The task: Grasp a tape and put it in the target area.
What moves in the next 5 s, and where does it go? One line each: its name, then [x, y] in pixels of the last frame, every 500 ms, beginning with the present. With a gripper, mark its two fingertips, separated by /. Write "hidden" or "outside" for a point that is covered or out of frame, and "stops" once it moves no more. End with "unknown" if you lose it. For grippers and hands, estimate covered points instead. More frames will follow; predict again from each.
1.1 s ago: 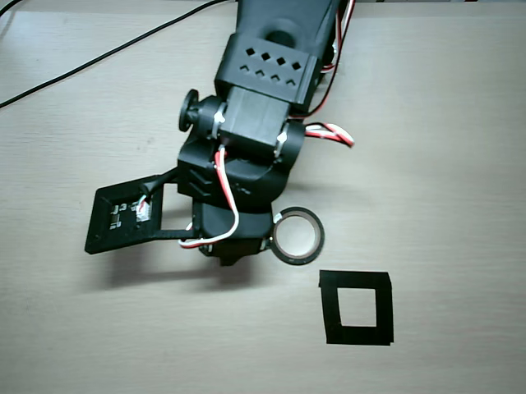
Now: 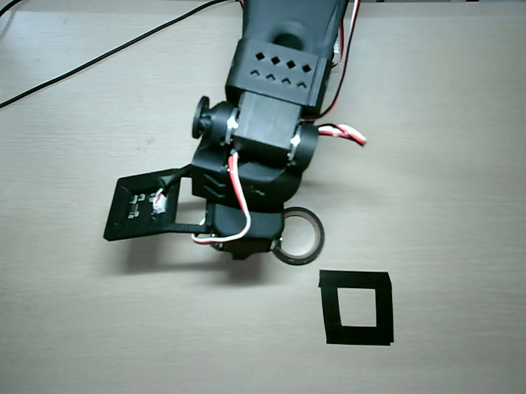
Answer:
black tape roll: [297, 236] [297, 236] [297, 236] [297, 236] [297, 236] [293, 236] [312, 249] hidden hidden hidden hidden
robot gripper: [244, 246]/[254, 246] [245, 243]/[255, 243] [249, 227]/[259, 227] [273, 220]/[289, 215] [291, 216]/[312, 206] [285, 224]/[304, 212] [312, 233]/[319, 225] [341, 271]/[349, 263] [358, 293]/[365, 285] [369, 297]/[376, 288] [359, 296]/[370, 283]

